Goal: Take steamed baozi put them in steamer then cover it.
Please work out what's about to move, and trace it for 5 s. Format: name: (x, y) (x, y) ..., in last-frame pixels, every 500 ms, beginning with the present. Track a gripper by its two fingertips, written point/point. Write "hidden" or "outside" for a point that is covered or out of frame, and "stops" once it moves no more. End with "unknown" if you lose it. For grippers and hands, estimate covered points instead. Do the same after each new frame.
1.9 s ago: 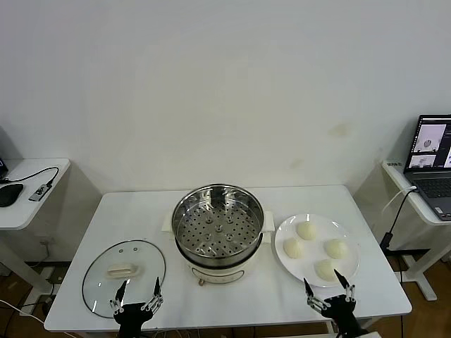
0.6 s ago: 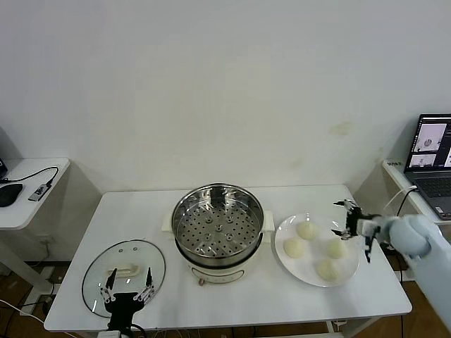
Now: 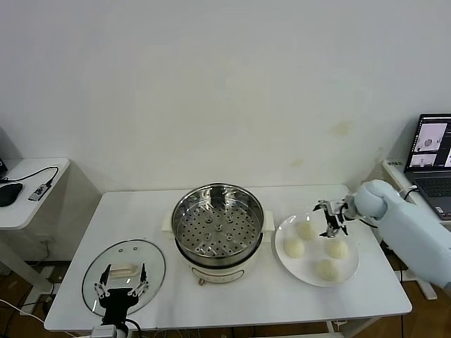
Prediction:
white baozi: (307, 230) (307, 230) (304, 224) (299, 208) (293, 191) (278, 185) (247, 194) (217, 202) stops
robot's left gripper: (107, 252)/(141, 251) (103, 250)/(137, 249) (101, 250)/(136, 249) (101, 250)/(136, 249) (105, 250)/(139, 250) (105, 251)/(139, 251) (105, 250)/(139, 249) (104, 247)/(138, 247) (103, 245)/(138, 245) (103, 242)/(138, 242) (100, 237)/(136, 238)
robot's right gripper: (310, 206)/(317, 230) (307, 210)/(313, 232) (303, 212)/(308, 231) (305, 211)/(309, 225) (297, 181)/(302, 197) (246, 160)/(254, 176) (210, 186)/(224, 198) (208, 195)/(224, 202) (205, 197)/(226, 203) (213, 178)/(236, 192) (266, 177)/(282, 201)

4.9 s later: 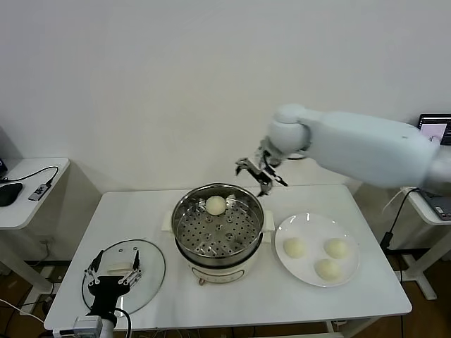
white baozi: (294, 247) (294, 247) (294, 247) (294, 247) (294, 247) (295, 245) (298, 237) (278, 204) (244, 181) (208, 205) (196, 220)
robot's left gripper: (100, 237)/(136, 238) (100, 236)/(135, 237) (96, 239)/(131, 239) (95, 239)/(130, 240) (95, 240)/(131, 241) (96, 240)/(131, 240) (98, 238)/(133, 239) (102, 235)/(137, 236) (96, 234)/(131, 235) (93, 234)/(129, 234) (92, 233)/(128, 233)
robot's right gripper: (254, 173)/(270, 196) (299, 199)/(311, 226) (302, 214)/(313, 239) (293, 222)/(303, 247) (290, 230)/(299, 253) (291, 233)/(297, 251) (298, 217)/(304, 234) (282, 169)/(287, 188) (229, 173)/(233, 192) (200, 197)/(203, 216) (193, 209)/(194, 228)

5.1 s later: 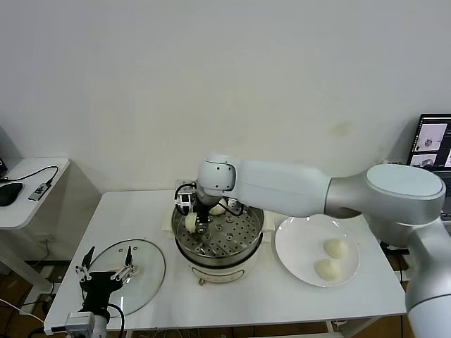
white baozi: (327, 269) (327, 269) (327, 269) (327, 269) (327, 269) (327, 269) (327, 269) (328, 262) (304, 210) (251, 202) (221, 225)
robot's left gripper: (92, 233)/(128, 233) (92, 229)/(129, 229) (98, 229)/(135, 230) (101, 233)/(137, 234) (102, 235)/(138, 237) (101, 236)/(137, 237) (100, 235)/(135, 236) (99, 233)/(135, 234) (100, 233)/(135, 235) (98, 234)/(134, 235) (93, 234)/(129, 234)
robot's right gripper: (193, 207)/(195, 229) (207, 194)/(213, 220) (270, 196)/(282, 222) (314, 222)/(327, 250) (328, 244)/(340, 271) (329, 250)/(339, 275) (326, 255)/(333, 274) (326, 246)/(332, 262) (303, 191)/(308, 207) (240, 187)/(249, 203) (211, 218)/(225, 229)

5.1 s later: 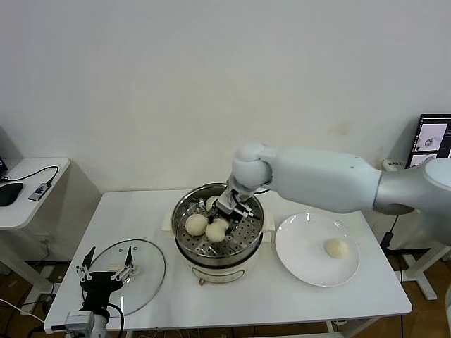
white baozi: (336, 248) (336, 248) (336, 248) (336, 248) (336, 248) (336, 248) (336, 248) (336, 248) (332, 236) (323, 210) (278, 190)
robot's left gripper: (93, 234)/(129, 234) (92, 234)/(128, 234) (93, 234)/(129, 234) (93, 230)/(129, 231) (99, 229)/(135, 231) (101, 232)/(137, 234) (98, 233)/(133, 236) (98, 234)/(133, 236) (97, 233)/(133, 235) (101, 232)/(136, 235) (105, 232)/(139, 235)
robot's right gripper: (208, 222)/(223, 233) (209, 232)/(226, 239) (207, 224)/(234, 235) (234, 192)/(255, 214) (302, 194)/(313, 220) (339, 214)/(346, 240) (340, 225)/(345, 250) (335, 230)/(339, 252) (336, 229)/(339, 246) (324, 197)/(327, 214) (271, 174)/(273, 192)

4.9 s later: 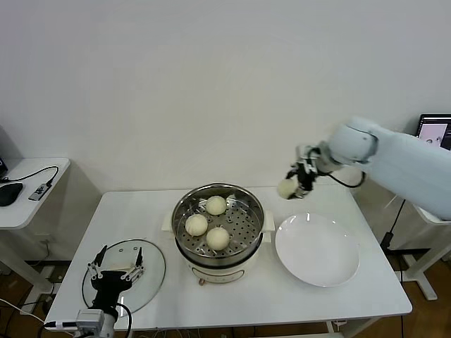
white baozi: (288, 188) (240, 196) (233, 215) (236, 219) stops
robot's left gripper: (104, 232)/(139, 235) (103, 234)/(138, 235) (103, 233)/(138, 235) (103, 233)/(138, 235) (102, 232)/(137, 233) (102, 234)/(137, 236) (104, 240)/(139, 243) (85, 247)/(116, 259) (105, 252)/(118, 269) (114, 249)/(121, 267) (116, 241)/(120, 259)
robot's right gripper: (283, 173)/(285, 192) (239, 183)/(239, 202) (232, 201)/(232, 219) (236, 202)/(237, 225) (240, 194)/(240, 221) (240, 180)/(233, 207) (267, 166)/(248, 189) (340, 186)/(310, 197) (393, 215)/(359, 219) (413, 231)/(376, 232) (413, 240)/(376, 241)

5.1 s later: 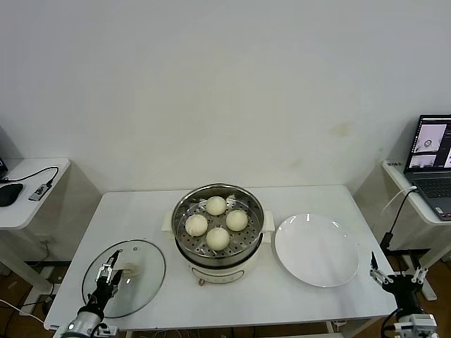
glass lid with cream handle: (124, 278) (123, 277) (123, 273) (110, 268) (102, 247) (125, 223) (163, 213) (194, 212) (209, 214) (217, 218) (217, 220)
robot's left gripper: (116, 239)/(120, 257) (116, 228)/(120, 245) (119, 233)/(121, 240) (111, 234)/(112, 235) (86, 208)/(88, 210) (113, 178)/(115, 180) (155, 169)/(156, 171) (190, 169)/(191, 171) (205, 171)/(206, 173) (213, 176)/(213, 178) (216, 180)/(216, 182)
robot's right gripper: (414, 241)/(377, 242) (407, 244)/(371, 246) (398, 243)/(363, 245) (390, 240)/(356, 244) (381, 237)/(347, 242) (372, 233)/(339, 238) (360, 232)/(329, 237) (357, 234)/(326, 240) (354, 236)/(323, 242) (352, 238)/(321, 244) (349, 240)/(319, 247)

